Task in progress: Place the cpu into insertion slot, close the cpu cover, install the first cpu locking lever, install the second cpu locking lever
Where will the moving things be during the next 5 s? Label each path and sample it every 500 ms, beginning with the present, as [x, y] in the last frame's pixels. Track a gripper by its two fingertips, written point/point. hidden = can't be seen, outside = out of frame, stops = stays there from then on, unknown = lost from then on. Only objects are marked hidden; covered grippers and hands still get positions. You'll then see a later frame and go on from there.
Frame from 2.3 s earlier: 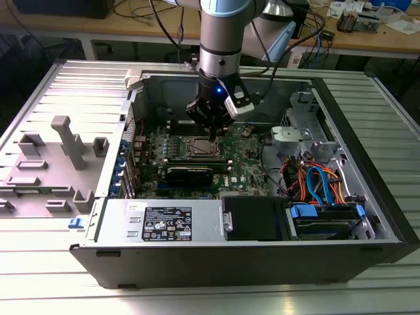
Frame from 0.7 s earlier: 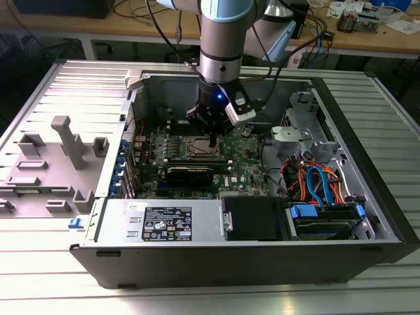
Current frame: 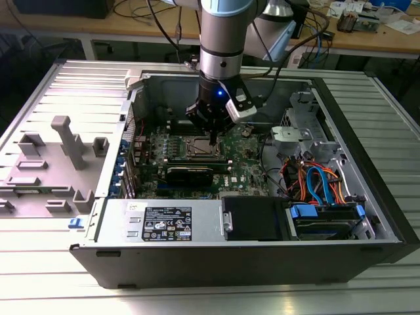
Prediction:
metal cpu locking lever: [198, 148] [198, 148] [198, 148] [198, 148] [198, 148] [197, 148] [195, 148] [193, 149] [192, 149] stops
gripper: [213, 142]/[213, 142] [213, 143]/[213, 143] [213, 145]/[213, 145] [213, 148]/[213, 148] [212, 150]/[212, 150] [207, 150]/[207, 150] [203, 150]/[203, 150] [200, 151]/[199, 151] [197, 153]/[197, 153] [195, 153]/[194, 153] [193, 153]/[192, 154]

